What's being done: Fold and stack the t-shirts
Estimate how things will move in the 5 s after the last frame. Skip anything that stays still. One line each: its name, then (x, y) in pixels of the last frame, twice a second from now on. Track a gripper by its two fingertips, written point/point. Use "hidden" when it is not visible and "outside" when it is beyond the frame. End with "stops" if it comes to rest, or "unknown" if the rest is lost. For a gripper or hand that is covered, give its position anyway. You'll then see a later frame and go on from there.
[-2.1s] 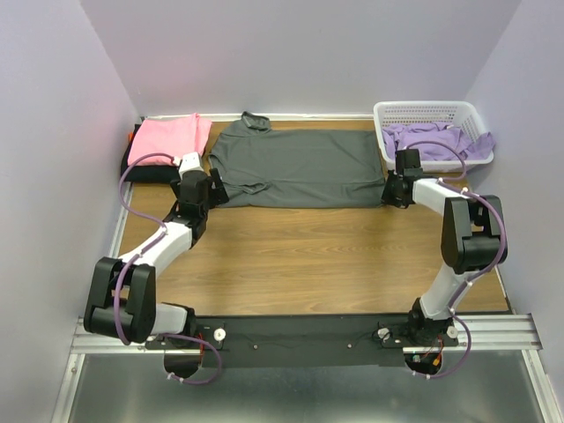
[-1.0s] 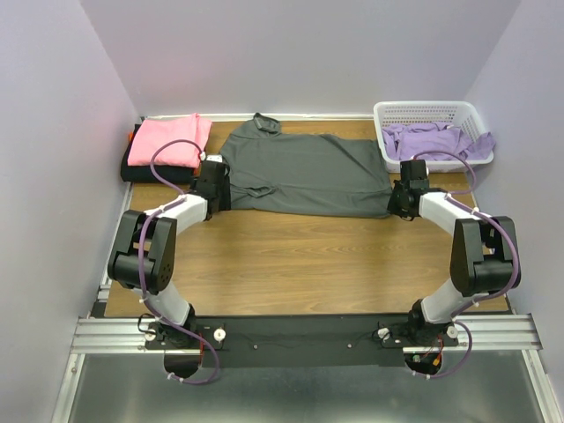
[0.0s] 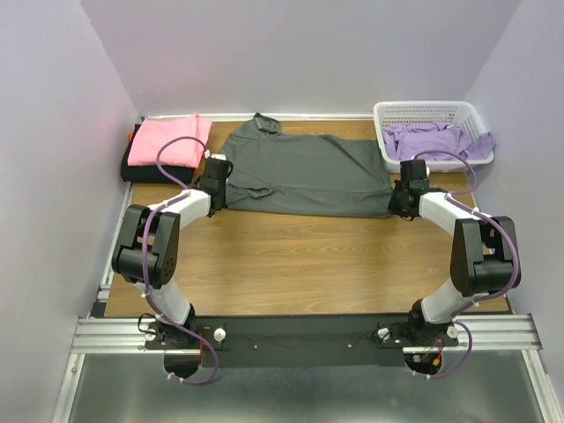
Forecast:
robot's left gripper: (213, 203)/(213, 203) (207, 192)/(207, 192) (195, 193)/(215, 193) (220, 175)/(241, 174) (229, 189)/(248, 186) stops
robot's right gripper: (393, 211)/(393, 211) (396, 211)/(396, 211) (390, 204)/(408, 210) (342, 186)/(363, 187) (273, 191)/(291, 186) (258, 193)/(275, 188) (262, 191)/(270, 189) (266, 188)/(272, 186) (268, 177)/(278, 175) (276, 169)/(290, 168) (265, 181)/(282, 178)

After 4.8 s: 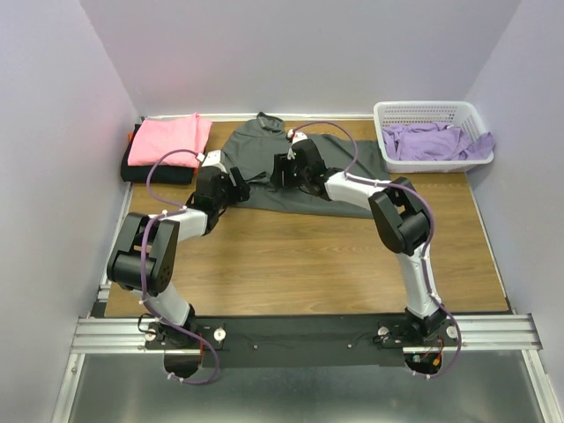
dark grey t-shirt: (305, 173) (305, 173) (305, 172) (305, 172) (305, 172) (305, 172) (304, 171) (303, 172) (305, 182) (307, 199) (309, 207)
robot's left gripper: (229, 190)/(248, 186) (229, 190)/(248, 186) (230, 185)/(249, 181) (230, 186)/(249, 182) (227, 184)/(246, 180) (244, 174)/(265, 174) (251, 186)/(270, 186) (252, 193)/(271, 194) (255, 204)/(275, 205) (260, 225)/(280, 225) (260, 225)/(282, 224)
robot's right gripper: (270, 181)/(286, 178) (264, 181)/(281, 177) (261, 186)/(278, 180) (261, 171)/(281, 167) (267, 168)/(289, 163) (300, 153)/(326, 152) (319, 192)/(343, 192) (320, 197)/(343, 199) (325, 210)/(348, 212) (326, 227)/(349, 231) (326, 224)/(352, 227)

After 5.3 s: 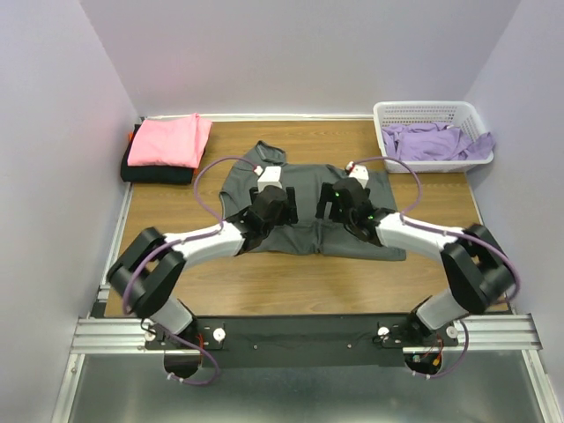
dark grey t-shirt: (310, 208) (311, 215) (312, 222) (310, 229) stops
robot's left gripper: (272, 206)/(295, 207) (268, 216)/(290, 217) (262, 228)/(283, 229) (257, 241)/(278, 241) (242, 185)/(271, 183) (248, 154)/(274, 153) (252, 148)/(276, 148) (255, 150)/(275, 151) (257, 156)/(272, 157) (266, 158)/(268, 158) (265, 161)/(265, 161)
robot's right gripper: (319, 206)/(345, 209) (317, 212)/(343, 215) (324, 226)/(350, 229) (322, 236)/(347, 239) (338, 192)/(366, 198) (389, 182)/(411, 193) (391, 190)/(407, 198) (394, 189)/(404, 195) (396, 191)/(406, 197) (397, 191)/(402, 193) (397, 192)/(397, 192)

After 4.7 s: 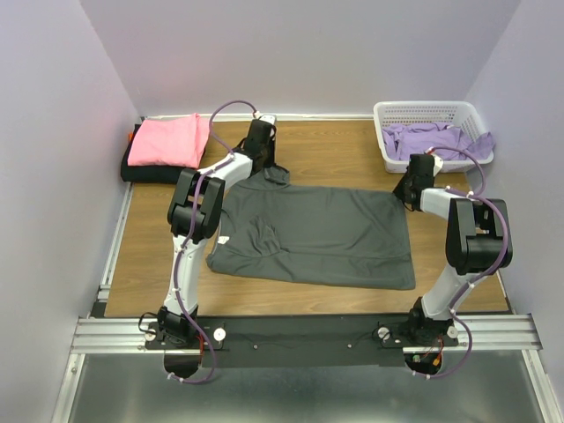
dark grey t-shirt: (310, 233) (309, 226) (307, 221) (307, 221) (308, 227) (308, 230) (308, 232) (308, 232) (310, 230) (311, 227) (307, 224)
robot's left gripper: (268, 159)/(268, 159) (262, 155)/(262, 155) (256, 133)/(256, 133) (247, 156)/(247, 156) (240, 172)/(240, 172) (241, 193)/(241, 193) (224, 201)/(250, 200) (236, 204)/(260, 202) (247, 204)/(270, 203) (256, 189)/(278, 190) (258, 177)/(281, 179)
robot's right gripper: (399, 192)/(399, 192) (395, 190)/(395, 190) (396, 179)/(396, 179) (395, 179)/(395, 179) (401, 193)/(401, 193) (404, 205)/(404, 205) (398, 203)/(419, 214) (386, 207)/(406, 216) (354, 212)/(375, 217) (350, 214)/(370, 219) (338, 211)/(357, 217)

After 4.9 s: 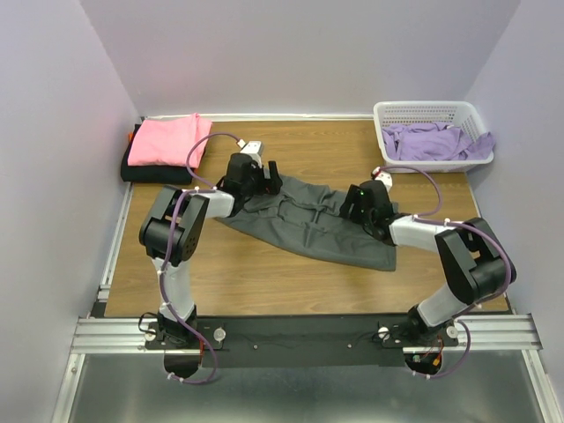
dark grey t-shirt: (308, 222) (301, 231) (301, 233) (301, 232) (299, 230) (293, 229) (291, 233) (293, 237) (295, 236) (298, 231) (301, 228)
robot's left gripper: (259, 180)/(281, 182) (260, 166)/(283, 169) (250, 171)/(275, 174) (248, 200)/(272, 202) (255, 200)/(278, 202) (265, 186)/(287, 189) (271, 176)/(293, 180) (263, 167)/(286, 171) (256, 198)/(279, 200) (265, 188)/(287, 191) (273, 181)/(294, 184)
robot's right gripper: (341, 209)/(361, 215) (336, 226)/(357, 232) (340, 227)/(365, 233) (337, 236)/(362, 239) (332, 235)/(356, 239) (320, 239)/(342, 243) (308, 253)/(329, 257) (314, 260)/(337, 262) (314, 259)/(337, 260) (313, 262)/(337, 263) (307, 266)/(331, 266)

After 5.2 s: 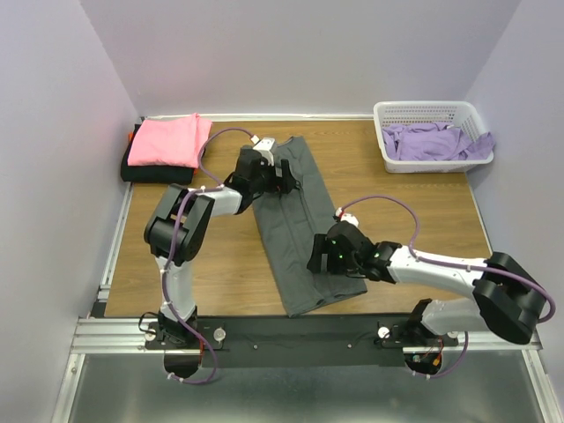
robot's left gripper: (273, 177)/(295, 181) (267, 181)/(290, 185) (270, 186)/(292, 190) (276, 178)/(297, 182) (279, 173)/(300, 176) (278, 165)/(299, 169) (266, 207)/(290, 213) (258, 239)/(283, 241) (262, 268)/(287, 270) (264, 287)/(286, 288) (270, 292)/(280, 292)
robot's right gripper: (308, 265)/(332, 266) (317, 262)/(342, 263) (318, 268)/(342, 268) (312, 264)/(336, 265) (311, 267)/(335, 268) (319, 265)/(343, 266) (328, 272)/(354, 274) (335, 277)/(357, 279) (341, 282)/(349, 283) stops

